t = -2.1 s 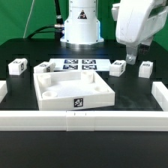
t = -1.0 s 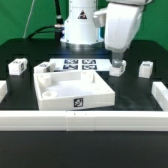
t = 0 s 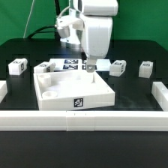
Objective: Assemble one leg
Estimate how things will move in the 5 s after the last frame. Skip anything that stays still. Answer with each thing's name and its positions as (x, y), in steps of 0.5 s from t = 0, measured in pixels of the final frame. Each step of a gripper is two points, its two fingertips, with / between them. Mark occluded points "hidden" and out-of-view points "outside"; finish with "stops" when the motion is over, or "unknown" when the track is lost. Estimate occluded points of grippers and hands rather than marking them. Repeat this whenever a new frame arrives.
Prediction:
white square tabletop: (72, 90) (72, 90) (72, 90) (72, 90) (73, 91) (76, 93) (89, 94) (119, 98) (125, 99) (126, 99) (126, 99)
gripper: (90, 70)/(86, 60) (75, 73)/(69, 63) (74, 80)/(68, 70) (72, 83)/(67, 74) (70, 79)/(69, 77) (70, 78)/(69, 77) (89, 79)/(88, 78) (116, 83)/(116, 82) (123, 83)/(123, 82) (125, 88)/(121, 78) (125, 89)/(121, 77)

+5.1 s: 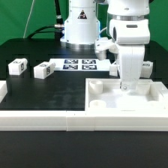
gripper: (125, 89)/(121, 77) (126, 69)/(128, 60) (127, 67)/(132, 59) (122, 65)/(141, 60) (121, 64)/(145, 62) (132, 62)/(156, 63) (130, 60)/(153, 61) (132, 59)/(155, 60) (131, 61)/(154, 64) (134, 65)/(157, 68) (138, 66)/(155, 68)

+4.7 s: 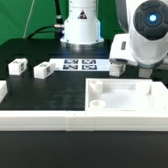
white table leg: (146, 69) (146, 69) (145, 69) (142, 55) (142, 53) (139, 47) (143, 42) (147, 46) (148, 52) (154, 58) (159, 69)
gripper: (135, 66)/(158, 69) (140, 66)/(153, 68) (141, 66)/(151, 67) (135, 49)/(146, 50) (138, 53)/(149, 53) (133, 47)/(144, 47) (137, 38)/(150, 36) (138, 41)/(151, 40) (141, 49)/(153, 47) (142, 54)/(155, 53) (153, 66)/(166, 64)

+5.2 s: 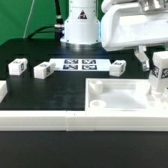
white table leg: (161, 73) (159, 76) (158, 82) (159, 86) (159, 87) (158, 87) stops
gripper: (151, 70)/(165, 68) (151, 72)/(164, 70) (149, 77)/(162, 75) (151, 81)/(164, 79) (150, 83)/(163, 81) (143, 84)/outside (142, 84)/outside (146, 71)/outside (146, 76)/outside (145, 77)/outside (153, 75)/(166, 72)

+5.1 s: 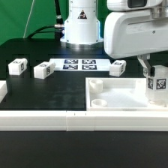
gripper: (153, 75)/(166, 72) (151, 75)/(166, 74) (150, 75)/(165, 76) (152, 74)/(163, 77) (152, 73)/(165, 78) (150, 72)/outside (143, 78)/outside (142, 83)/outside (151, 82)/(166, 81) (151, 82)/(166, 82) (152, 81)/(166, 82)

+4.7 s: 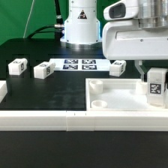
white table leg: (157, 89) (157, 89) (159, 89) (159, 89) (159, 89) (159, 89) (159, 89) (159, 89) (159, 89) (160, 89) (157, 90)
gripper: (151, 82)/(166, 82) (154, 81)/(166, 83) (161, 81)/(166, 85) (156, 78)/outside (146, 78)/outside (145, 78)/outside (148, 80)/outside (152, 80)/(166, 79) (155, 78)/outside (160, 78)/(166, 83) (161, 78)/(166, 83)

